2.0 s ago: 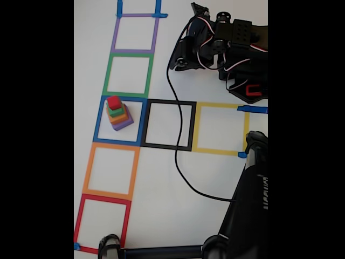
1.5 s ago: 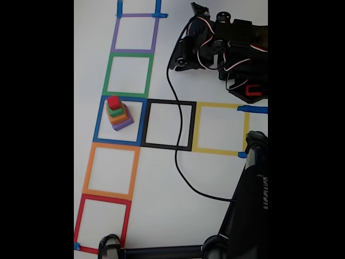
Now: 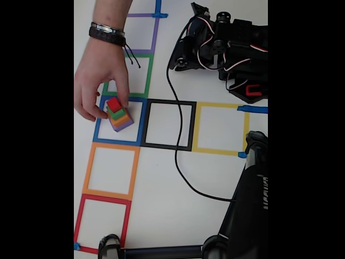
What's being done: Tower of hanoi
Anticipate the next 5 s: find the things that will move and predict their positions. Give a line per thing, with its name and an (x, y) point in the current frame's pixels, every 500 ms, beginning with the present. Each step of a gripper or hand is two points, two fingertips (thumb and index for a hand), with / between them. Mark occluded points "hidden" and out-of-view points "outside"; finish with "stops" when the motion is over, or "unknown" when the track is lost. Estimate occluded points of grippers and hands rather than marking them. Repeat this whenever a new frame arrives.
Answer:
red cube: (114, 105) (113, 106) (112, 109) (113, 108) (111, 108) (110, 106) (110, 97) (110, 88) (111, 73) (121, 33) (127, 17)
green cube: (116, 111) (116, 112) (116, 112) (116, 112) (115, 112) (114, 110) (113, 101) (113, 93) (114, 78) (124, 39) (129, 23)
orange cube: (119, 116) (119, 116) (119, 116) (119, 116) (118, 116) (117, 114) (116, 105) (115, 97) (117, 82) (126, 44) (131, 28)
purple cube: (121, 119) (121, 119) (121, 119) (121, 119) (121, 120) (121, 118) (119, 109) (118, 101) (119, 86) (128, 48) (134, 33)
human hand: (125, 106)/(107, 117) (121, 104)/(106, 113) (119, 106)/(106, 113) (130, 114)/(108, 124) (128, 113)/(108, 122) (126, 111)/(108, 119) (127, 104)/(107, 111) (128, 96)/(107, 103) (131, 83)/(108, 89) (141, 48)/(117, 48) (146, 34)/(122, 31)

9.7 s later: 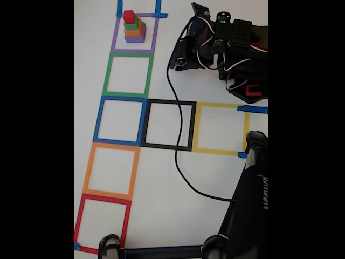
black robot gripper: (171, 68)/(172, 64) (167, 69)/(167, 65) (155, 56)/(155, 52) outside outside (137, 8)/(148, 0) (125, 16)/(138, 0) (121, 25)/(134, 3) (116, 34)/(129, 7) (115, 35)/(127, 8) (116, 34)/(128, 9)

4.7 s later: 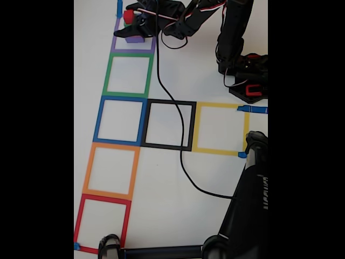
red cube: (129, 17) (129, 17) (129, 17) (129, 17) (129, 16) (126, 13) (124, 10) (135, 3) (147, 10) (141, 32) (135, 55)
black robot gripper: (114, 34)/(127, 8) (117, 33)/(128, 10) (120, 31)/(132, 10) (122, 27)/(131, 11) (124, 23)/(130, 12) (120, 20)/(127, 8) (120, 17)/(126, 5) (132, 11)/(137, 1) (144, 17)/(148, 8) (138, 40)/(141, 29) (131, 62)/(134, 50)

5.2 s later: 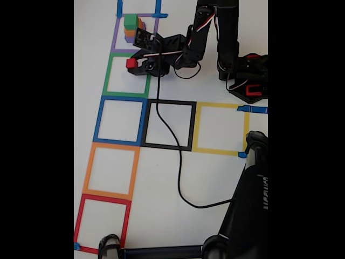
black robot gripper: (128, 71)/(131, 58) (126, 74)/(129, 63) (126, 83)/(129, 64) (122, 73)/(127, 52) (131, 47)/(133, 35) outside outside (143, 15)/(154, 0) (131, 24)/(145, 3) (124, 29)/(138, 5) (119, 31)/(132, 6)

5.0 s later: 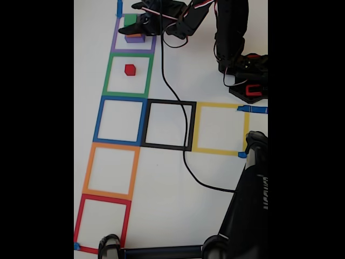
green cube: (131, 22) (131, 22) (131, 22) (131, 22) (130, 22) (129, 25) (123, 15) (133, 6) (162, 24) (141, 57) (123, 85)
black robot gripper: (119, 31)/(132, 6) (120, 36)/(132, 12) (121, 34)/(132, 12) (123, 32)/(133, 14) (126, 29)/(135, 15) (124, 32)/(133, 18) (120, 23)/(129, 7) (133, 16)/(140, 1) (161, 37)/(165, 14) (142, 69)/(143, 48) (124, 96)/(125, 77)

